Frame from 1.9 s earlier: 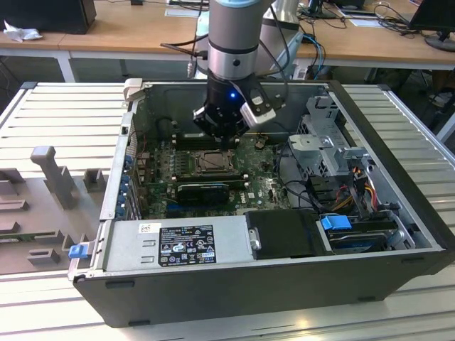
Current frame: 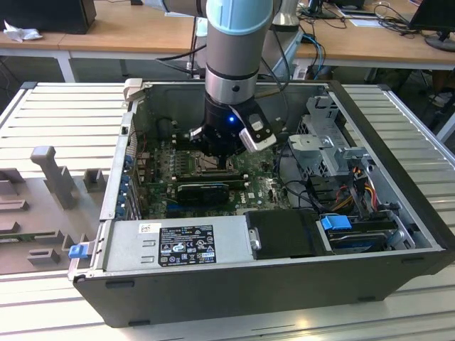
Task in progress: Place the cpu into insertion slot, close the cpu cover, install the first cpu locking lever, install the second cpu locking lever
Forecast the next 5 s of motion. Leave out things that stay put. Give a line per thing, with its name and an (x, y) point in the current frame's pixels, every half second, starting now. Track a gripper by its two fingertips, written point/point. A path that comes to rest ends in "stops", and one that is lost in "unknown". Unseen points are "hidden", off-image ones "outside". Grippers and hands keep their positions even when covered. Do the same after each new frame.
metal cpu locking lever: (214, 164) (214, 165) (213, 167) (213, 170) (212, 171) stops
gripper: (222, 176)/(222, 176) (214, 177)/(213, 177) (210, 179)/(210, 179) (206, 182)/(206, 182) (202, 181)/(202, 181) (199, 180)/(199, 180) (199, 182)/(199, 182) (197, 183)/(197, 183) stops

